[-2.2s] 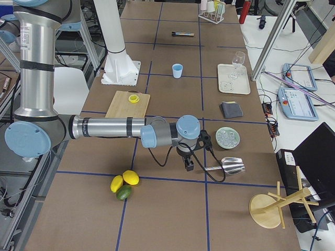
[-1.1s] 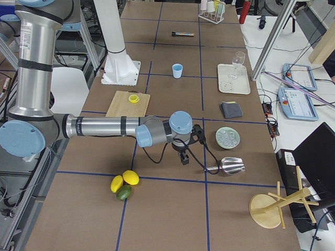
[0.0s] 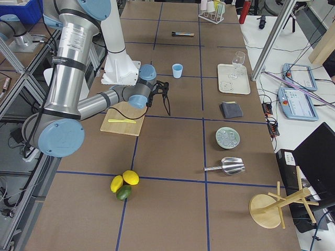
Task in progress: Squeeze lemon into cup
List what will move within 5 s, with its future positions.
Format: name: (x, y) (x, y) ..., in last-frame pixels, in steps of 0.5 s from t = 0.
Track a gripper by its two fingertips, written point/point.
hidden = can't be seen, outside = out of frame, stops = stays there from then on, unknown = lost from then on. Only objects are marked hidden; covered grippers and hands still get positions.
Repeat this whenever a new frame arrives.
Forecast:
yellow lemon slice: hidden hidden (134, 98) (134, 98) (134, 98) (135, 98) (135, 97) (136, 95) (138, 93) (140, 92) (149, 83)
robot's right gripper: (153, 92)/(150, 105) (139, 87)/(136, 99) (138, 89)/(134, 99) (138, 91)/(134, 100) (136, 93)/(132, 102) (135, 95)/(132, 104) (134, 96)/(132, 102) (134, 94)/(133, 98) (135, 94)/(133, 98) (139, 91)/(137, 95) (146, 84)/(144, 89)

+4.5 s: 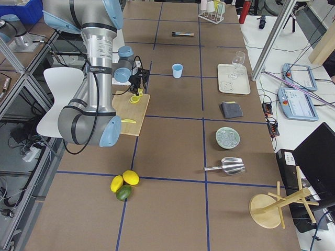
yellow lemon slice: (140, 92) (150, 83) (159, 74) (172, 64) (179, 60) (180, 61) (180, 63) hidden hidden hidden hidden
robot's left gripper: outside/(183, 0) outside/(182, 0) outside/(181, 0) outside/(181, 0) outside/(181, 0) outside outside outside outside/(183, 2) (187, 12)/(187, 16) (189, 22)/(188, 27)
robot's right gripper: (139, 91)/(138, 95) (146, 84)/(144, 89) (158, 72)/(156, 77) (173, 62)/(171, 66) (180, 58)/(178, 62) (179, 61)/(177, 65) (179, 62)/(177, 67) (180, 62)/(176, 68) (178, 61)/(174, 70) (175, 74)/(172, 85) (174, 90)/(173, 101)

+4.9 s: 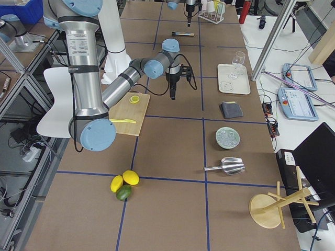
metal muddler with black tip: (183, 34) (183, 34) (183, 34) (183, 33) (183, 35) (182, 38) (182, 42) (183, 45) (185, 48) (185, 52) (183, 56)
robot's left gripper: (189, 21)/(188, 26) (188, 27)/(187, 32) (188, 31)/(187, 36) (188, 33)/(187, 35) (190, 32)/(189, 33) (188, 41)/(187, 43) (187, 41)/(186, 42) (192, 42)/(191, 43) (191, 43)/(190, 45) (188, 48)/(187, 50) (186, 54)/(184, 56)

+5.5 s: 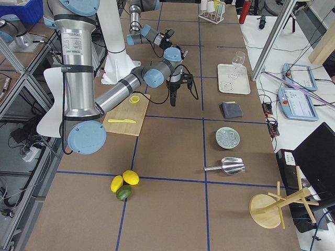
metal muddler with black tip: (181, 61) (184, 56) (187, 52) (190, 47) (188, 41) (186, 35) (184, 31) (182, 32) stops
robot's left gripper: (184, 57)/(183, 59) (184, 54)/(182, 56) (188, 41)/(186, 42) (195, 43)/(193, 45) (196, 40)/(195, 42) (192, 35)/(192, 37) (189, 29)/(188, 31) (186, 29)/(186, 31) (186, 31)/(185, 33) stops
robot's right gripper: (174, 94)/(173, 106) (174, 94)/(173, 105) (174, 94)/(173, 105) (174, 95)/(173, 106) (174, 96)/(173, 107) (174, 96)/(173, 107) (175, 96)/(174, 108) (181, 103)/(179, 115) (187, 112)/(184, 125) stops

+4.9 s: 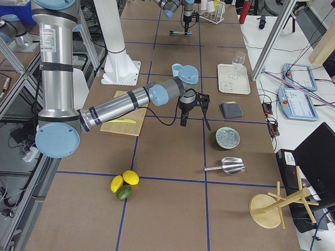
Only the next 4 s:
robot's left gripper: (186, 32)/(185, 34) (187, 29)/(186, 34) (190, 12)/(189, 16) outside outside outside outside outside outside
robot's right gripper: (186, 112)/(184, 125) (186, 111)/(184, 125) (189, 117)/(187, 132) (187, 131)/(188, 148) (182, 139)/(184, 156) (181, 141)/(183, 158) (181, 141)/(183, 158) (181, 142)/(183, 159) (181, 145)/(182, 162)

